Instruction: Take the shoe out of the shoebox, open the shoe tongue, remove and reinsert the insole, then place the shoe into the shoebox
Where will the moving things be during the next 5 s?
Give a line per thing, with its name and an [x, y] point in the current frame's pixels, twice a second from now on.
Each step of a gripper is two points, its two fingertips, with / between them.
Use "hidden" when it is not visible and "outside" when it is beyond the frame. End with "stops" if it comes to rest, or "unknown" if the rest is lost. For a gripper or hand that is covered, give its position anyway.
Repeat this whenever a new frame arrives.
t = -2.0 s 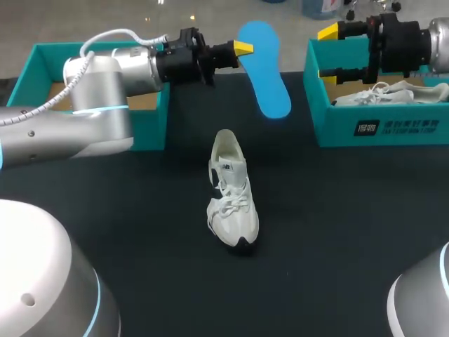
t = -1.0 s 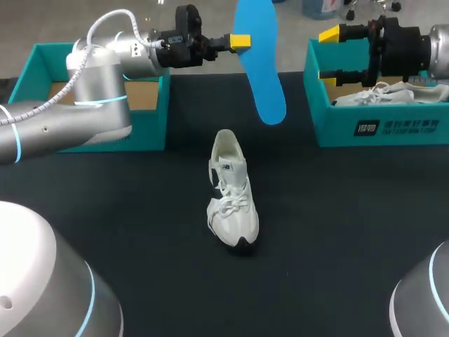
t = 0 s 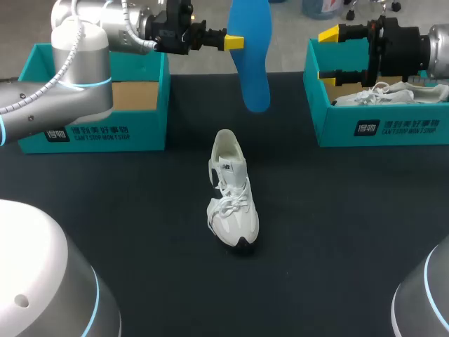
black and blue insole: [251, 48] [250, 44] [249, 41] [246, 39] [249, 47] [253, 51] [265, 49] [272, 48] [274, 45] [279, 46] [283, 45]
robot's left gripper: [244, 42]/[243, 43] [242, 33]/[241, 35] [241, 39]/[241, 41] [240, 41]/[240, 43] [241, 47]/[241, 49] [246, 53]/[246, 55] [258, 52]/[258, 54] [265, 53]/[265, 55] [267, 50]/[267, 53] [248, 42]/[245, 68] [214, 38]/[208, 65]
robot's right gripper: [318, 41]/[317, 74] [318, 41]/[317, 73] [318, 41]/[318, 74] [318, 41]/[318, 74] [318, 41]/[318, 74] [307, 37]/[308, 70] [283, 33]/[285, 59] [271, 43]/[273, 57] [272, 51]/[272, 53] [278, 52]/[278, 54] [281, 54]/[281, 56]

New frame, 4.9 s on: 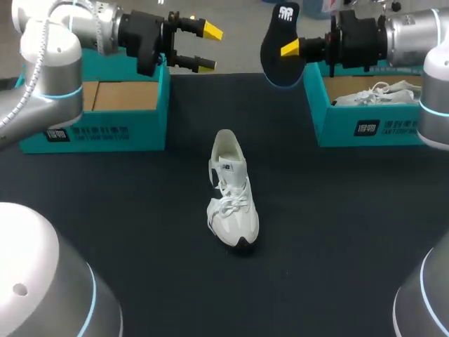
black and blue insole: [283, 46] [283, 38] [275, 31] [270, 28] [265, 26] [261, 30] [254, 39] [247, 51] [238, 68] [230, 86] [229, 88]
robot's left gripper: [220, 38]/[216, 65] [199, 52]/[190, 76] [183, 68]/[167, 86] [176, 67]/[157, 87] stops
robot's right gripper: [281, 54]/[281, 55] [282, 48]/[282, 49] [271, 42]/[271, 43] [266, 39]/[266, 40] [265, 39]/[265, 40] [253, 50]/[253, 50] [248, 63]/[248, 63] [243, 71]/[243, 71] [231, 90]/[232, 89] [228, 105]/[229, 105] [227, 108]/[227, 108]

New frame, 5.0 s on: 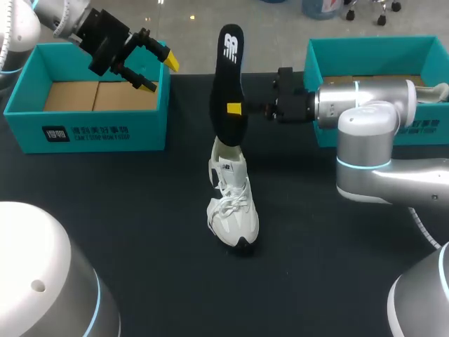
black and blue insole: [229, 88] [224, 98] [224, 103] [225, 112] [226, 124] [227, 134] [226, 137] [226, 137] [226, 139] [227, 147] [227, 155]
robot's right gripper: [227, 108]/[227, 108] [223, 118]/[223, 117] [223, 122]/[223, 121] [223, 131]/[223, 130] [225, 141]/[225, 140] [225, 152]/[225, 151] [224, 158]/[224, 157] [223, 149]/[224, 144] [219, 137]/[219, 135] [220, 142]/[220, 141] [221, 156]/[221, 155]

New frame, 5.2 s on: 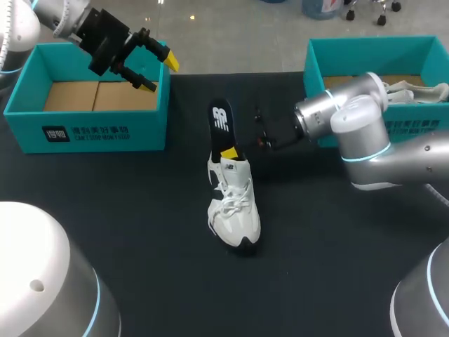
black and blue insole: [227, 158] [227, 162] [227, 166] [227, 168] [228, 168] [229, 171] [231, 176] [231, 178] [232, 183] [233, 185] [233, 187]
robot's right gripper: [222, 158]/[222, 158] [222, 149]/[222, 147] [224, 154]/[224, 154] [223, 152]/[224, 151] [220, 145]/[221, 143] [222, 154]/[222, 154] [220, 154]/[222, 152] [220, 145]/[220, 145] [224, 157]/[224, 157] [221, 151]/[223, 149] [220, 148]/[220, 148]

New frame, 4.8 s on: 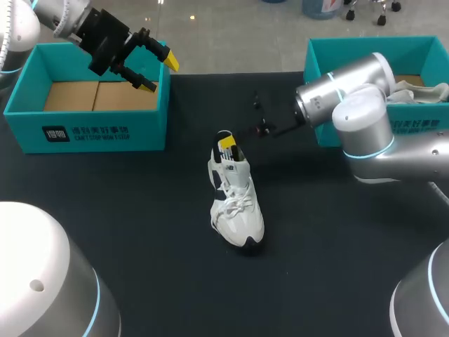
robot's right gripper: [220, 146]/[222, 144] [220, 155]/[220, 155] [219, 155]/[221, 154] [215, 147]/[219, 143] [217, 146]/[219, 144] [211, 144]/[211, 144] [207, 147]/[209, 146] [206, 140]/[209, 135] [213, 136]/[215, 136] [215, 134]/[215, 134] [225, 140]/[225, 140]

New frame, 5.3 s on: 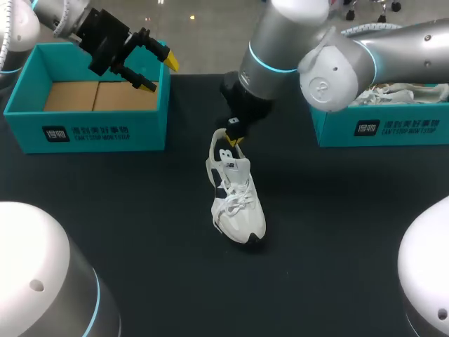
robot's right gripper: [230, 142]/[230, 142] [230, 141]/[230, 141] [232, 145]/[232, 145] [231, 145]/[231, 145] [234, 154]/[234, 154] [229, 162]/[229, 162] [230, 170]/[230, 170] [229, 175]/[229, 175] [229, 156]/[229, 156] [230, 163]/[230, 163] [226, 165]/[226, 165]

